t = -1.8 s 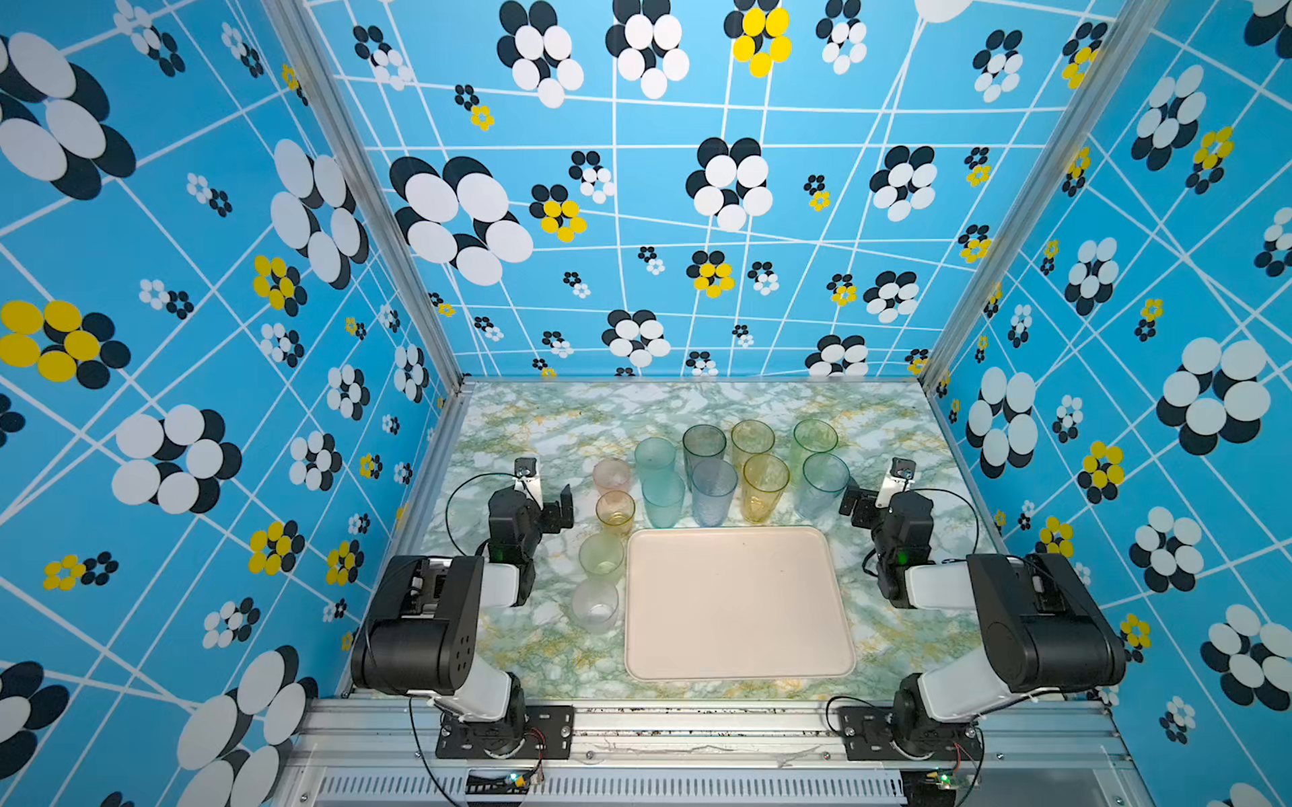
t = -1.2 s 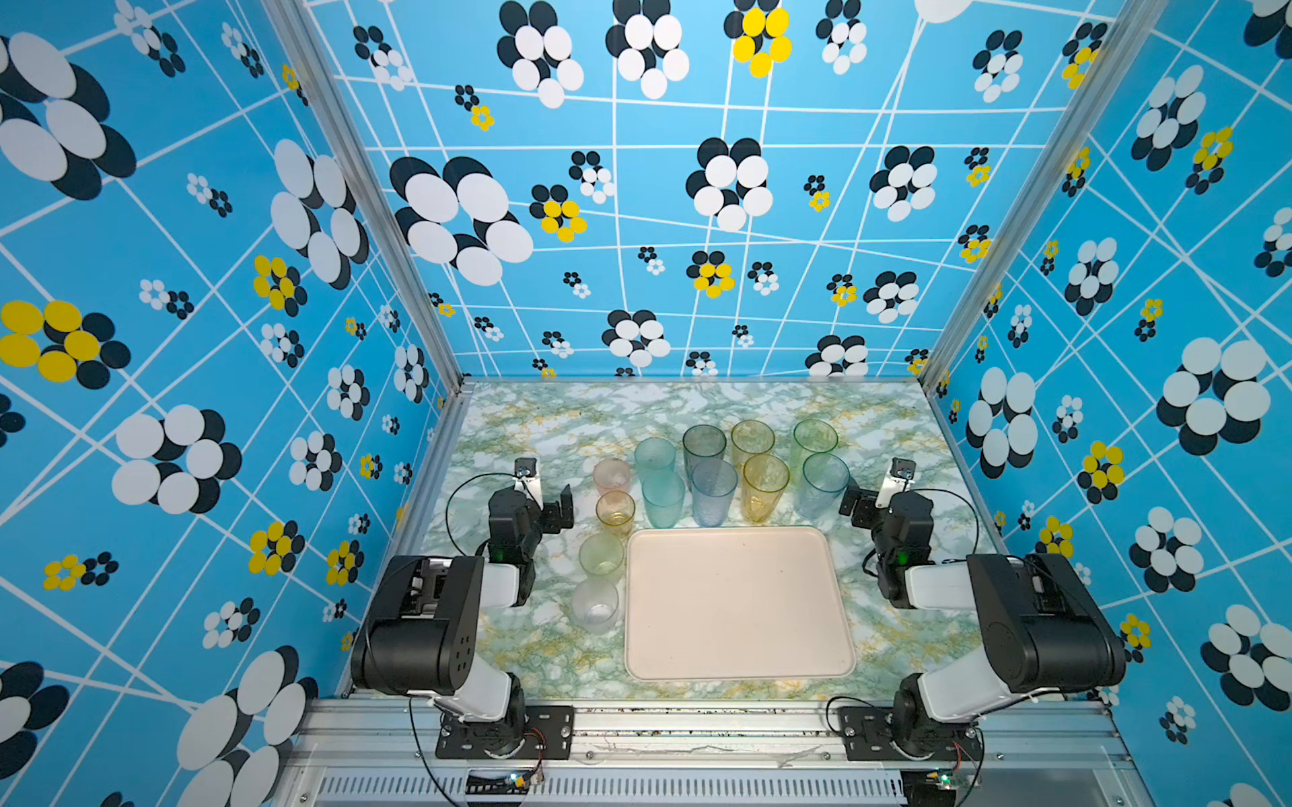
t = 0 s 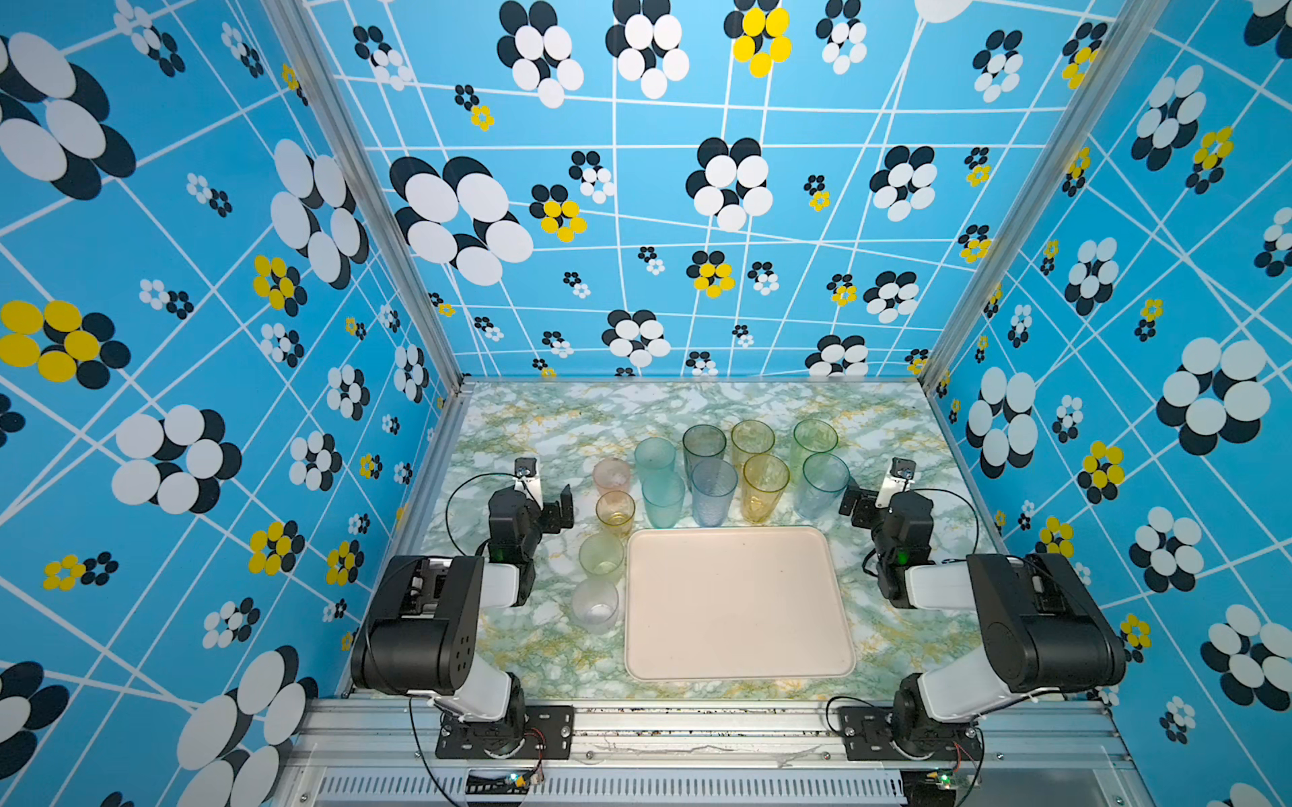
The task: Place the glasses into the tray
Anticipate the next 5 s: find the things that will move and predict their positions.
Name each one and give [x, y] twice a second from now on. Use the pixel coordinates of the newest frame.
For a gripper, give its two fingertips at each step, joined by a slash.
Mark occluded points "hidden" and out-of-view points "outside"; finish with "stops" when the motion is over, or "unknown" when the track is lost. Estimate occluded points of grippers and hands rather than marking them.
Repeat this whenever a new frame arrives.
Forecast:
robot's left gripper: [522, 486]/[568, 488] [522, 486]/[568, 488] [522, 486]/[568, 488] [522, 486]/[568, 488] [522, 486]/[568, 488] [523, 486]/[567, 488] [527, 486]/[563, 488] [519, 477]/[554, 477] [509, 440]/[541, 438] [543, 450]/[572, 451] [544, 452]/[573, 453]
robot's right gripper: [851, 480]/[901, 488] [851, 480]/[901, 488] [851, 480]/[901, 488] [851, 480]/[901, 488] [851, 480]/[901, 488] [851, 480]/[901, 488] [853, 480]/[899, 488] [868, 472]/[914, 483] [894, 424]/[937, 438] [853, 450]/[891, 460] [838, 446]/[876, 453]

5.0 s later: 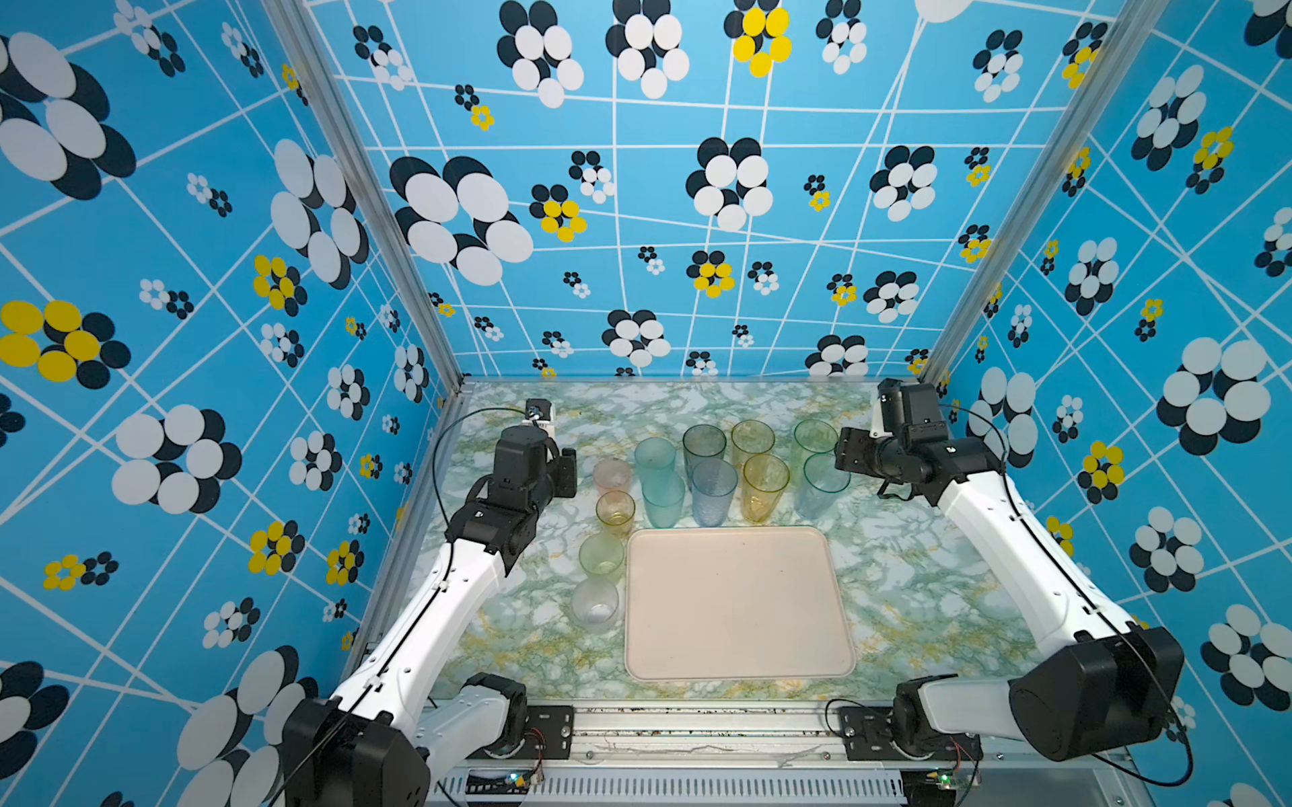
tall pale blue glass: [820, 486] [820, 486] [820, 486] [820, 486] [820, 486] [820, 485] [820, 483] [821, 480] [836, 471] [812, 473] [721, 504]
robot's left gripper: [543, 452]/[572, 453] [548, 452]/[575, 453] [549, 457]/[575, 458] [556, 458]/[579, 459] [560, 464]/[583, 465] stops
robot's right gripper: [837, 448]/[875, 455] [832, 447]/[869, 453] [833, 460]/[859, 463] [836, 455]/[857, 458] [838, 464]/[858, 466] [843, 469]/[854, 471] [843, 471]/[848, 472] [845, 471]/[847, 471] [853, 467]/[855, 467] [859, 444]/[861, 444] [730, 490]/[731, 489]

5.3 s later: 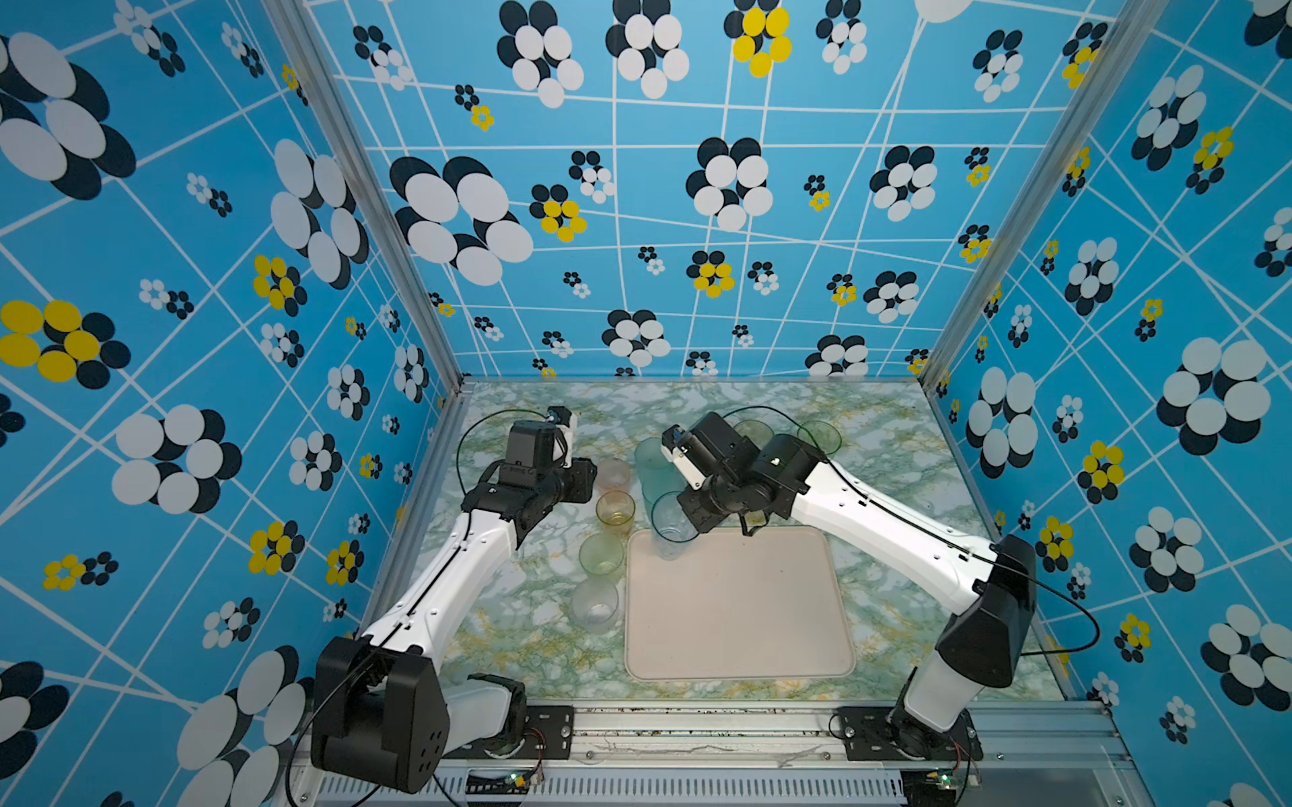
tall pale blue glass: [674, 527] [650, 533] stops
robot's right gripper: [692, 503]/[693, 502] [667, 509]/[668, 508] [665, 511]/[666, 510] [664, 513]/[666, 512] [664, 515]/[665, 513] [662, 517]/[669, 511] [663, 515]/[672, 507] [699, 475]/[713, 467] [826, 450]/[842, 450] [840, 445]/[853, 447] [835, 430]/[846, 432]

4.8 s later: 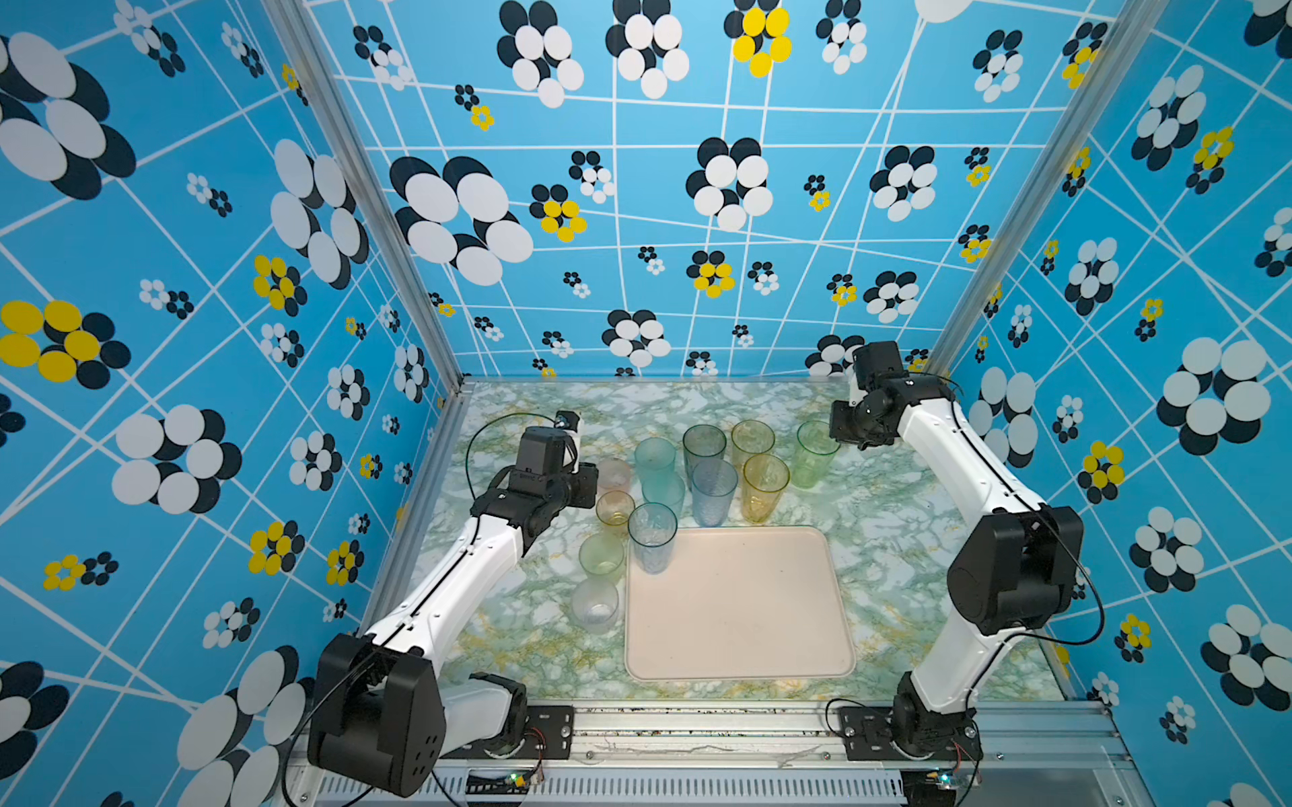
tall green glass: [812, 452] [812, 452] [812, 452] [812, 452] [812, 452] [816, 454] [821, 459] [851, 451] [775, 521] [698, 591] [660, 599]
robot's right gripper: [838, 432]/[850, 434] [843, 435]/[854, 436] [841, 441]/[851, 443] [846, 432]/[856, 434] [838, 437]/[848, 439] [836, 442]/[841, 443] [842, 445]/[843, 445] [882, 444]/[883, 444] [782, 481]/[783, 480] [713, 569]/[714, 568] [675, 574]/[676, 573]

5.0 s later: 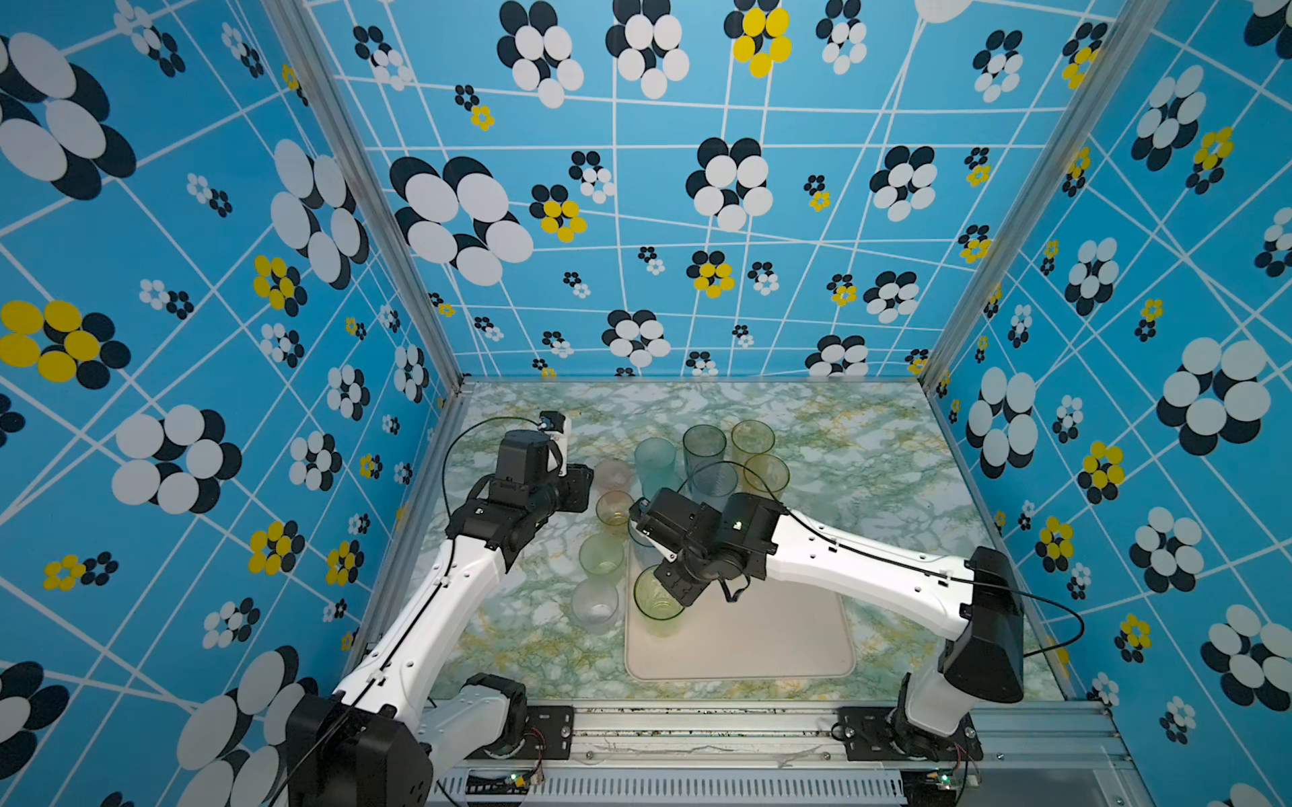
robot's right gripper: [675, 574]/[676, 573] [665, 565]/[666, 564] [665, 567]/[666, 566] [666, 564]/[667, 563] [664, 561]/[665, 560] [662, 564]/[665, 561] [661, 565]/[665, 561] [662, 563]/[666, 560] [661, 563]/[668, 557] [665, 556]/[672, 550] [733, 487]/[746, 483]

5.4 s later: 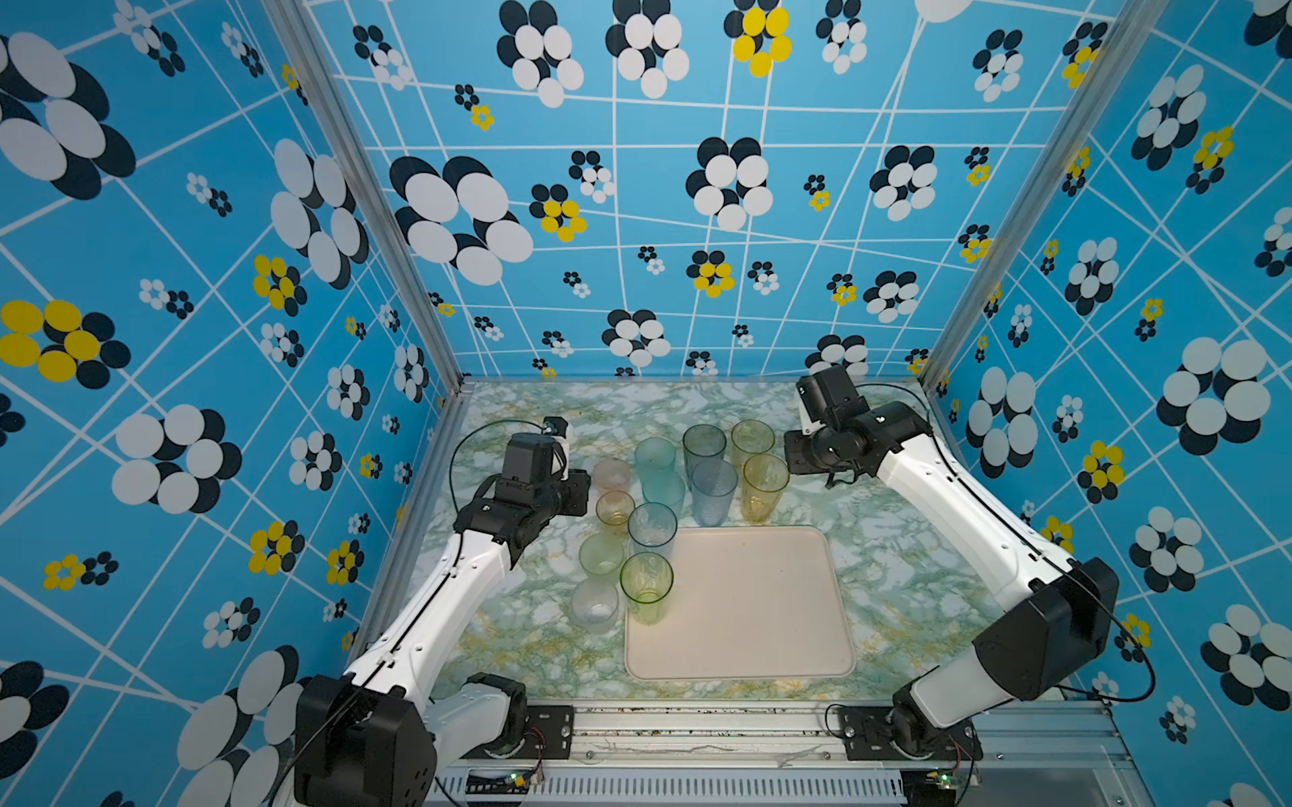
tall amber glass: [763, 488] [763, 488] [763, 488] [763, 488] [763, 487] [767, 489] [786, 493] [780, 541] [735, 601] [688, 632] [670, 636]
robot's right gripper: [792, 457]/[805, 456] [789, 467]/[800, 466] [785, 463]/[794, 463] [783, 468]/[791, 468] [784, 469]/[788, 469] [785, 471]/[787, 471] [809, 474]/[810, 474] [810, 518]/[811, 518] [758, 592]/[759, 591] [701, 610]/[702, 609] [682, 610]/[682, 609]

